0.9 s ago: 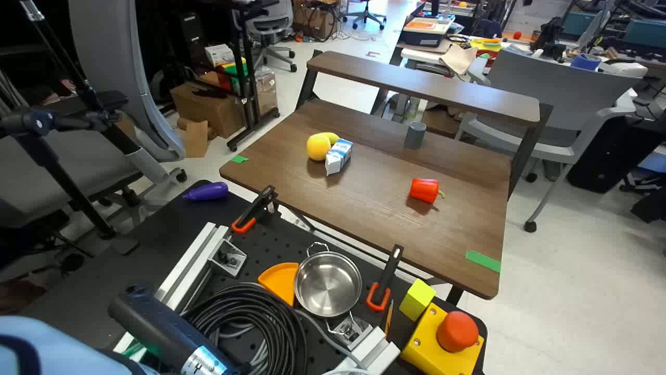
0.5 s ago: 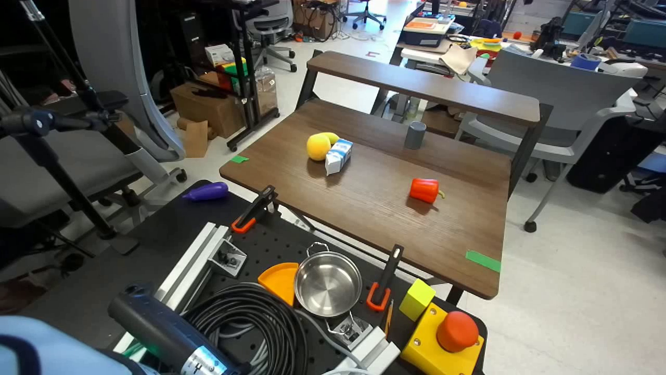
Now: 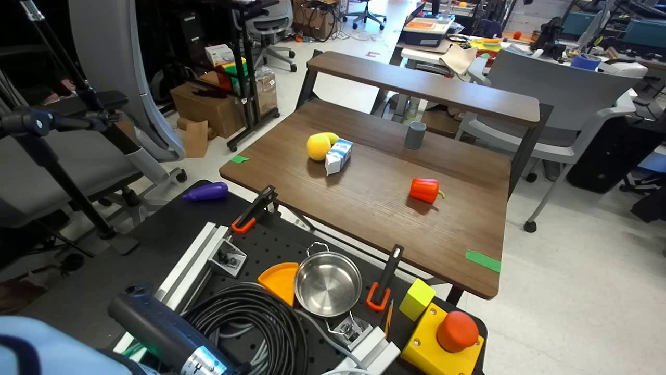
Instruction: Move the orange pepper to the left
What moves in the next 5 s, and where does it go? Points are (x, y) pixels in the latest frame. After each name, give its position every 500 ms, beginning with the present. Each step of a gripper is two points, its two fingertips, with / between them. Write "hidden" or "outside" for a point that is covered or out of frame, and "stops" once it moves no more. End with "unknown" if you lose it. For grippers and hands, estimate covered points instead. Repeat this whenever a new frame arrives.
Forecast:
gripper: (526, 0)/(442, 11) (523, 4)/(439, 13) (473, 108)/(417, 89) (438, 162)/(409, 133) (425, 184)/(413, 155) (429, 193)/(424, 166) (431, 188)/(426, 164) (432, 194)/(429, 172) (436, 200)/(434, 179) (437, 207)/(435, 192) (432, 201)/(430, 191)

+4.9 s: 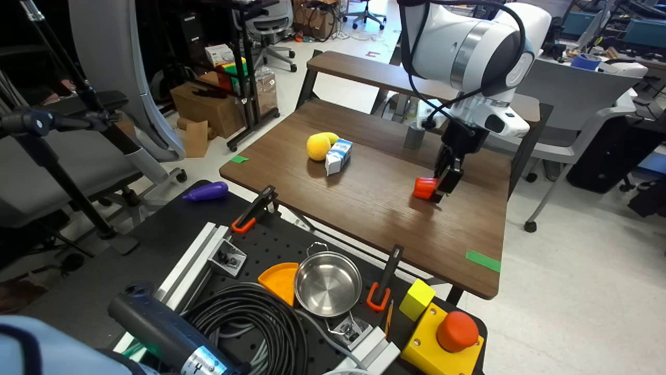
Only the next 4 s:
orange bell pepper: (428, 189) (423, 175) (409, 152) (393, 137) (377, 142) (370, 152) stops
gripper: (434, 202)/(433, 192) (431, 189)/(427, 178) (421, 158)/(414, 149) (404, 147)/(395, 138) (388, 152)/(377, 144) (380, 160)/(370, 152) (384, 161)/(373, 154) (388, 162)/(372, 151) (395, 152)/(374, 138)

